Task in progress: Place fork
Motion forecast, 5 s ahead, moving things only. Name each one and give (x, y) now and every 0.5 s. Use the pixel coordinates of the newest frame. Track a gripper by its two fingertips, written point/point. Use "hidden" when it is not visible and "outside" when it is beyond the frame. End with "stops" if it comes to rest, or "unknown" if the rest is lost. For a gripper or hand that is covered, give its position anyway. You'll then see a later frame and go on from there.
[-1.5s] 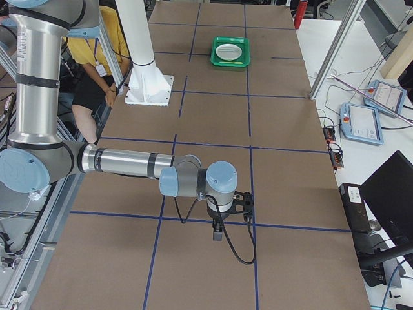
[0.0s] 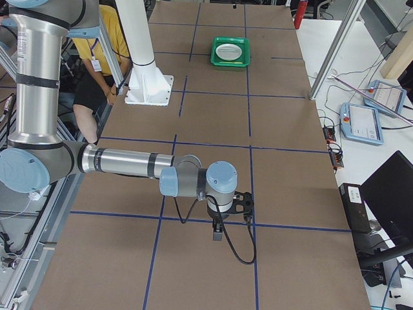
pale plastic fork: (228, 51) (228, 51) (228, 51) (228, 51) (228, 51) (228, 51) (228, 51) (228, 50) (228, 46) (232, 39) (232, 39)
right gripper: (234, 8)/(234, 6) (232, 25)/(232, 23) (231, 40)/(231, 38) (228, 44)/(228, 42) (226, 49)/(226, 47) (224, 52)/(224, 50) (224, 52)/(224, 50) (224, 51)/(224, 49) (225, 47)/(225, 46) (228, 40)/(228, 39) (228, 39)/(228, 37)

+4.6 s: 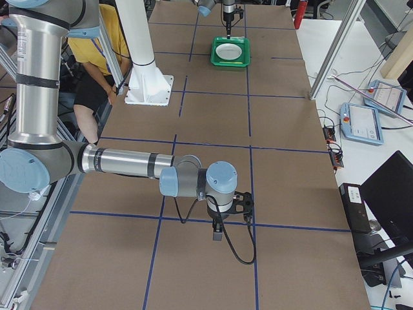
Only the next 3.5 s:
right gripper: (228, 39)/(228, 37) (228, 39)/(228, 37) (227, 39)/(227, 37) (228, 35)/(228, 33) (229, 20)/(229, 18) (230, 6)/(230, 5) outside outside

